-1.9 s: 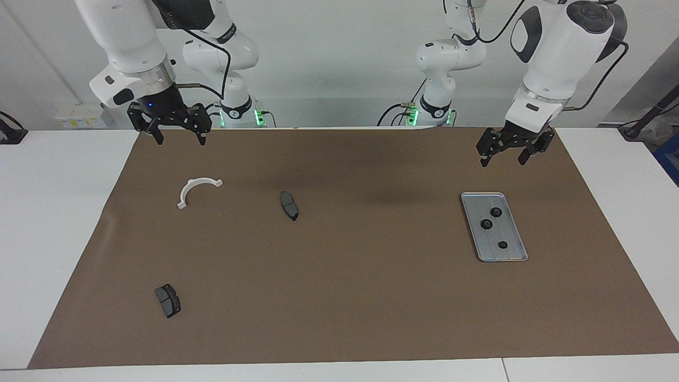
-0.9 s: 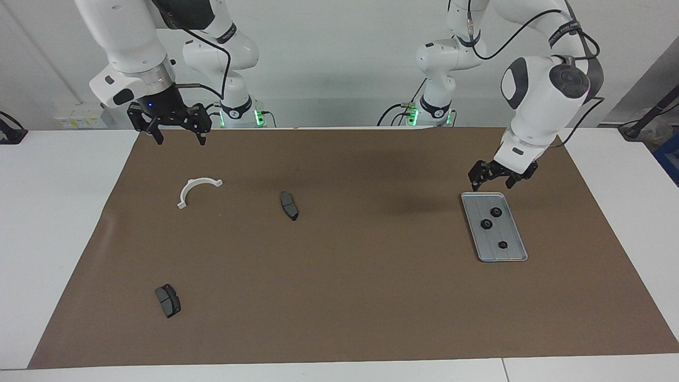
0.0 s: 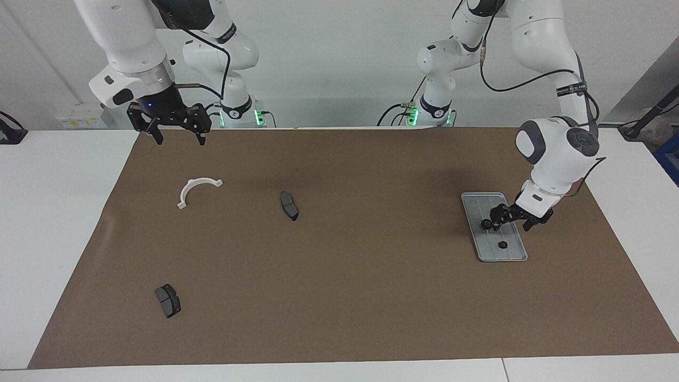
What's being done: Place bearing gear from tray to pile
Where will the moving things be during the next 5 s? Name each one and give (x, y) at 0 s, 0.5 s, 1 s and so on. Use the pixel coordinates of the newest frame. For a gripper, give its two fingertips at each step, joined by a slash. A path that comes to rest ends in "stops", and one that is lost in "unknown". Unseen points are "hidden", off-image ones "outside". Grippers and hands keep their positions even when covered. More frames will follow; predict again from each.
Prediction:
robot's left gripper: (497, 230)/(526, 229) (502, 239)/(531, 239) (501, 243)/(530, 243) (494, 245)/(523, 246) (497, 248)/(511, 248) (500, 249)/(509, 248) (498, 248)/(510, 248) stops

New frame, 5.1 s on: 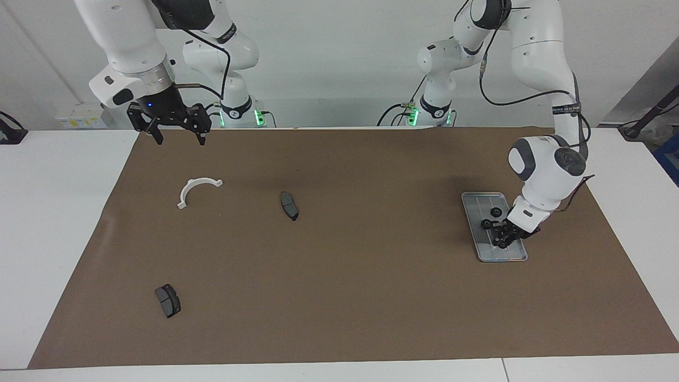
small black bearing gear: (503, 244) (503, 244) (503, 244) (503, 244) (503, 244) (503, 244) (503, 244) (507, 245) (513, 246) (474, 244) (392, 231)
robot's left gripper: (498, 244)/(509, 244) (498, 247)/(510, 247) (499, 248)/(508, 248) (499, 247)/(510, 247) (499, 247)/(510, 247) (499, 247)/(508, 247) (499, 247)/(507, 247) (501, 247)/(509, 247) (517, 248)/(525, 248) (472, 246)/(480, 245) (391, 232)/(399, 230)

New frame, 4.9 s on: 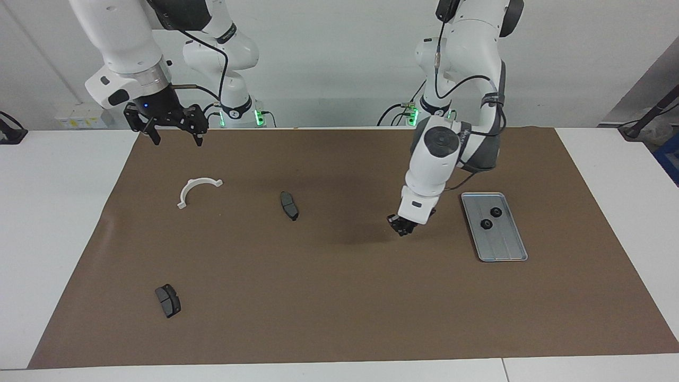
small black bearing gear: (401, 233) (342, 220) (314, 224) (317, 222) (317, 222) (317, 222) (317, 222) (317, 222) (312, 224) (276, 239) (237, 259)
robot's left gripper: (402, 235)/(409, 232) (339, 221)/(346, 219) (309, 228)/(323, 224) (362, 246)/(387, 235) (444, 231)/(473, 226) (490, 227)/(519, 229) (492, 237)/(519, 238) (486, 234)/(507, 234) (483, 229)/(501, 229) (479, 228)/(495, 226) (473, 223)/(488, 221)
robot's right gripper: (159, 142)/(198, 143) (161, 146)/(200, 148) (167, 154)/(205, 154) (208, 170)/(245, 170) (264, 200)/(297, 201) (293, 216)/(323, 217) (304, 222)/(325, 222) (306, 222)/(326, 222) (313, 222)/(320, 222) (287, 232)/(294, 232) (233, 257)/(241, 258)

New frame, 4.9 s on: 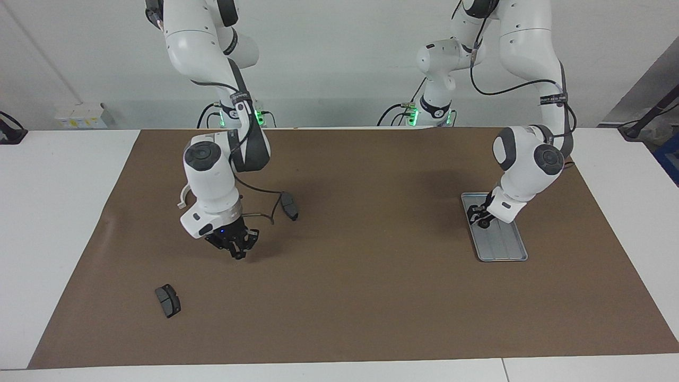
small black bearing gear: (238, 256) (233, 280) stops
larger black bearing gear: (484, 224) (483, 224) (483, 225) (483, 225) (484, 226) (485, 227) (478, 228) (440, 224) (384, 217) (329, 210) (317, 207)
robot's left gripper: (473, 223)/(488, 221) (473, 222)/(487, 220) (475, 224)/(488, 222) (478, 229)/(492, 227) (480, 230)/(492, 229) (481, 231)/(491, 229) (491, 234)/(501, 233) (464, 231)/(473, 227) (380, 223)/(388, 218) (321, 211)/(331, 208) (324, 224)/(345, 214)
robot's right gripper: (236, 254)/(244, 254) (230, 279)/(238, 279) (223, 282)/(242, 282) (203, 264)/(237, 265) (175, 202)/(212, 205) (150, 166)/(188, 170) (159, 152)/(197, 156) (164, 150)/(202, 153) stops

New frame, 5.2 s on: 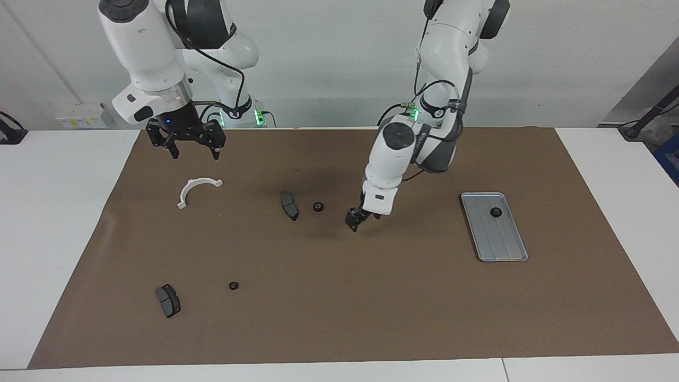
larger black bearing gear: (318, 207) (318, 207) (318, 207) (318, 207) (318, 207) (318, 207) (312, 208) (301, 211) (264, 215) (231, 218) (205, 226)
larger black bearing gear: (495, 212) (495, 212) (495, 212) (495, 212) (495, 212) (495, 212) (494, 213) (493, 213) (500, 215) (499, 216) (458, 212)
robot's left gripper: (357, 231)/(378, 219) (444, 217)/(469, 210) (487, 212)/(512, 211) (486, 216)/(508, 214) (486, 214)/(506, 213) (485, 213)/(502, 211) (486, 211)/(500, 210) (489, 211)/(497, 210) (489, 213)/(498, 212) (505, 213)/(515, 212) (449, 211)/(458, 208)
robot's right gripper: (179, 156)/(217, 157) (243, 178)/(276, 177) (284, 198)/(314, 196) (299, 207)/(326, 204) (304, 207)/(327, 205) (307, 209)/(325, 207) (312, 211)/(323, 210) (297, 214)/(307, 213) (251, 217)/(263, 215) (220, 222)/(232, 219) (201, 230)/(212, 228)

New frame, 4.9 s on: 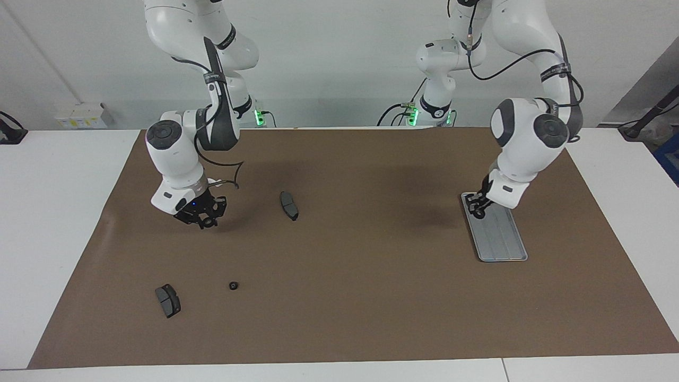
larger black bearing gear: (207, 223) (202, 236) stops
larger black bearing gear: (478, 213) (406, 209) (340, 206) (326, 213) (326, 213) (326, 213) (326, 213) (326, 213) (326, 213) (324, 213) (319, 214)
robot's left gripper: (472, 212)/(481, 210) (399, 209)/(407, 205) (331, 208)/(339, 204) (315, 206)/(328, 202) (347, 219)/(363, 211) (441, 210)/(461, 201) (502, 203)/(531, 198) (510, 205)/(542, 200) (512, 205)/(544, 201) (516, 199)/(549, 195) (521, 198)/(556, 194)
robot's right gripper: (202, 227)/(214, 224) (196, 239)/(208, 237) (183, 239)/(214, 233) (189, 230)/(221, 226) (229, 219)/(261, 218) (269, 211)/(299, 212) (296, 215)/(325, 217) (304, 218)/(332, 221) (311, 216)/(338, 218) (317, 216)/(329, 217) (314, 217)/(325, 218)

